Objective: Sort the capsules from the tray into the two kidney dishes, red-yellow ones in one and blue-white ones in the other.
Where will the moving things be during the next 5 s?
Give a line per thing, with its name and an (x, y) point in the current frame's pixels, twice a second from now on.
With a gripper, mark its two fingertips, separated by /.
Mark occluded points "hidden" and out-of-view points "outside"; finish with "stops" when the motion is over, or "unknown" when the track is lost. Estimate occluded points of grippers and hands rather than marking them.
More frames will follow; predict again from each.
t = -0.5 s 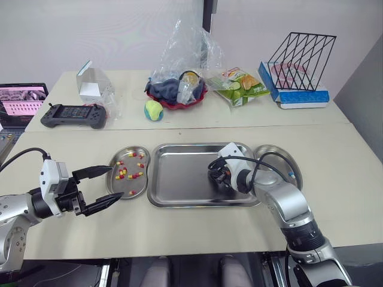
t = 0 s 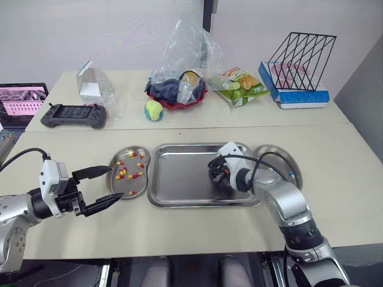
left gripper: (113, 168)/(124, 193) (112, 165)/(123, 190) (111, 163)/(122, 188) (98, 160)/(112, 182) (47, 162)/(72, 174) (41, 170)/(66, 180) (56, 162)/(77, 177) (81, 160)/(95, 180) (87, 166)/(100, 187) (86, 169)/(99, 190) (86, 170)/(99, 192)
right gripper: (209, 170)/(213, 167) (232, 168)/(240, 163) (255, 166)/(267, 160) (282, 163)/(298, 155) (321, 164)/(345, 156) (337, 176)/(363, 170) (317, 170)/(339, 161) (262, 172)/(278, 155) (225, 176)/(239, 159) (220, 172)/(230, 162) (231, 164)/(234, 161)

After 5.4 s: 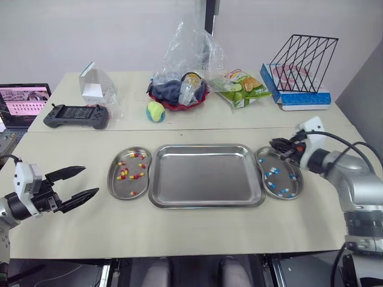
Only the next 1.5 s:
left gripper: (86, 167)/(99, 188) (87, 167)/(101, 188) (72, 169)/(89, 185) (56, 171)/(78, 181)
right gripper: (269, 142)/(272, 139) (271, 159)/(276, 155) (297, 165)/(309, 159) (322, 171)/(342, 162)

